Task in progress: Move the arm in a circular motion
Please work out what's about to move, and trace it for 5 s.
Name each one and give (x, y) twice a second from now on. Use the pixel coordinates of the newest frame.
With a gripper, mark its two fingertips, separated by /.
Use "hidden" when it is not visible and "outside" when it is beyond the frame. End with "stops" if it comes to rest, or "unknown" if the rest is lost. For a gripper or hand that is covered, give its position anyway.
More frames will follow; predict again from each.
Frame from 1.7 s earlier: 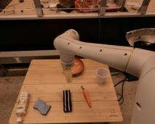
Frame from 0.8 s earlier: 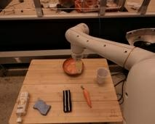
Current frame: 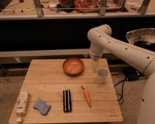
robot's right gripper: (93, 73)/(91, 59) (100, 80)/(98, 65) (100, 87)/(99, 71) (94, 93)/(93, 75) (80, 92)/(78, 74) (72, 82)/(68, 66) (75, 72)/(71, 59) (89, 70)/(85, 57) (105, 74)/(103, 61) (115, 83)/(113, 68) (106, 88)/(104, 72)

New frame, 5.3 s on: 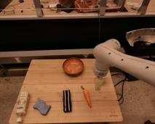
robot's right gripper: (96, 90)/(93, 73) (78, 88)/(73, 72) (65, 78)/(61, 64) (69, 75)/(67, 62) (84, 75)/(83, 62) (100, 79)/(100, 65) (114, 88)/(114, 72) (109, 89)/(107, 73) (92, 89)/(89, 72) (73, 85)/(69, 68) (67, 80)/(64, 64)

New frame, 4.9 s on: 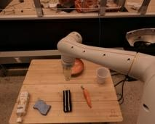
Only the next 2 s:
robot's right gripper: (67, 80)/(64, 64) (75, 77)/(73, 62) (92, 77)/(91, 63) (108, 81)/(108, 66) (118, 86)/(116, 70)

